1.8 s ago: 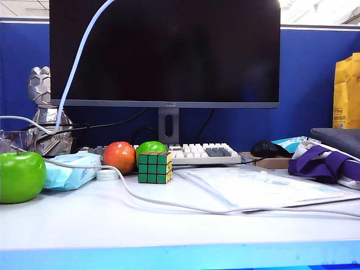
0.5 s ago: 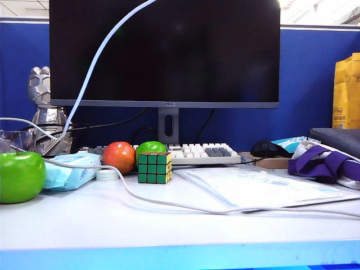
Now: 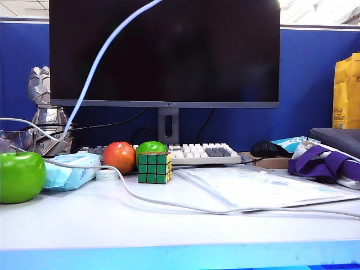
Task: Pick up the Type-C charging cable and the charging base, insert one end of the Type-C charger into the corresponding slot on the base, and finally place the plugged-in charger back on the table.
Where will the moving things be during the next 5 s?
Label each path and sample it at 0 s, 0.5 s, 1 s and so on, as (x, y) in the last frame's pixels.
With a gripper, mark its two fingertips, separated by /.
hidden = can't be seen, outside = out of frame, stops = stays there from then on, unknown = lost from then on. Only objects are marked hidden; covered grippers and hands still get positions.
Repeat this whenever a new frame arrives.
white Type-C cable: (82, 98) (83, 98) (80, 99) (80, 99) (79, 100) (79, 100) (78, 100) (76, 100) (69, 101) (93, 104) (125, 103)

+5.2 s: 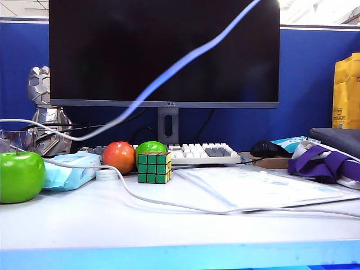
white charging base: hidden hidden (228, 99) (192, 147) (172, 183) (171, 186) stops
white Type-C cable: (139, 100) (141, 143) (147, 199) (142, 204) (138, 205) stops
robot's left gripper: outside outside outside outside outside outside outside outside outside (35, 27)/(36, 26) (6, 132)/(7, 132)
robot's right gripper: outside outside (220, 114)/(239, 117) (162, 143)/(182, 151) (142, 167)/(183, 175) (144, 101)/(154, 105) outside outside (339, 93)/(342, 94) outside outside

